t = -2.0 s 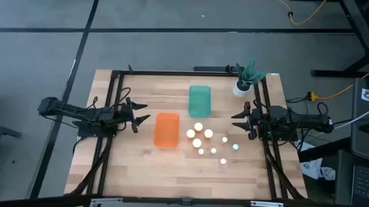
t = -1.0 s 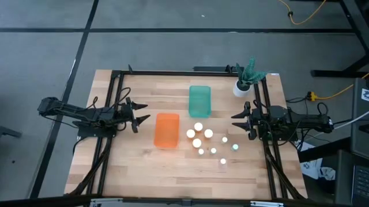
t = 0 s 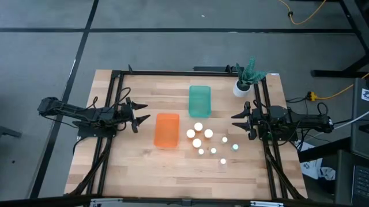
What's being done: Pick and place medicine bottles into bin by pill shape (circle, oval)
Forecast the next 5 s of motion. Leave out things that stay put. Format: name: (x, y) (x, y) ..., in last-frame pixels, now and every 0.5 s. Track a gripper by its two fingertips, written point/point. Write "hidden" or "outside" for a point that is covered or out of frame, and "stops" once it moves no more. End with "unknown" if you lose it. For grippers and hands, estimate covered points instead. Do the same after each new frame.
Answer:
right gripper: (231, 117)/(232, 124) (231, 114)/(231, 120) (231, 113)/(232, 120) (231, 112)/(232, 118) (232, 109)/(232, 115) (233, 107)/(232, 113) (234, 116)/(234, 122) (234, 128)/(236, 135) (235, 140)/(238, 147) (234, 143)/(237, 150) (233, 145)/(236, 151)

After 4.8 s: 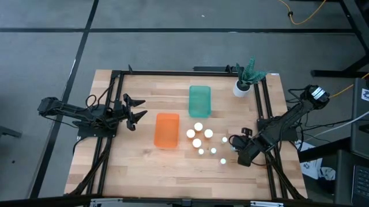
small teal bottle with white cap: (235, 148) (234, 148) (234, 148) (228, 139) (211, 116) hidden hidden hidden hidden (196, 98) (196, 98)
right gripper: (233, 144)/(236, 151) (233, 145)/(236, 151) (233, 146)/(235, 151) (228, 137)/(230, 142) (211, 114)/(212, 119) (202, 102)/(202, 108) (195, 95)/(195, 101) (195, 94)/(195, 101) (198, 94)/(198, 101) (215, 102)/(215, 110) (228, 128)/(230, 135)

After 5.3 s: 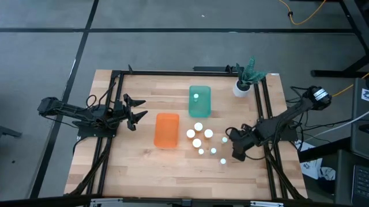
small pale bottle with white cap: (224, 140) (224, 140) (224, 141) (223, 141) hidden hidden hidden hidden hidden hidden (204, 98)
right gripper: (229, 135)/(232, 143) (225, 137)/(228, 145) (223, 138)/(226, 144) (222, 139)/(224, 144) (218, 123)/(219, 128) (207, 95)/(207, 100) (204, 96)/(204, 101) (204, 96)/(204, 101) (200, 93)/(200, 101) (207, 112)/(208, 120) (222, 143)/(225, 149)

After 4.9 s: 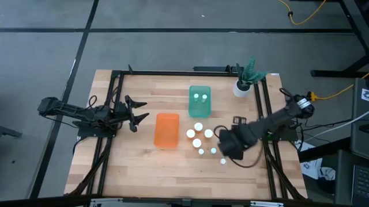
right gripper: (220, 140)/(223, 147) (232, 155)/(236, 161) (228, 157)/(232, 163) (224, 158)/(228, 164) (220, 159)/(224, 166) (220, 160)/(223, 164) (213, 136)/(215, 140) (207, 112)/(207, 116) (201, 90)/(201, 95) stops

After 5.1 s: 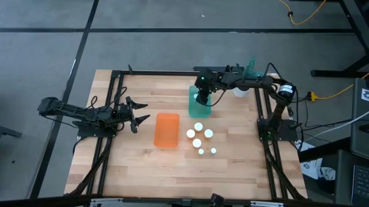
right gripper: (200, 91)/(200, 95) (200, 91)/(200, 96) (200, 88)/(200, 95) (207, 90)/(207, 97) (218, 109)/(219, 116) (227, 136)/(229, 143) (225, 144)/(228, 152) (217, 149)/(220, 156) (213, 148)/(216, 155) stops

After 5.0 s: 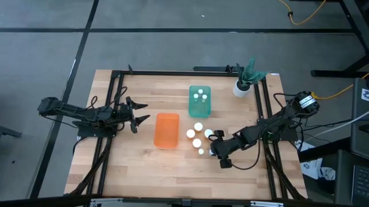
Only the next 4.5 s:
small green bottle with white cap: (212, 152) (209, 151) (207, 151) (203, 143) (201, 118) (201, 105) (203, 105) stops
small yellow bottle with white cap: (201, 152) (200, 153) (199, 153) (197, 155) (192, 160) stops
right gripper: (211, 150)/(213, 155) (209, 149)/(211, 154) (207, 148)/(208, 153) (203, 141)/(205, 146) (202, 116)/(203, 121) (202, 102)/(202, 108) (204, 103)/(204, 108) stops

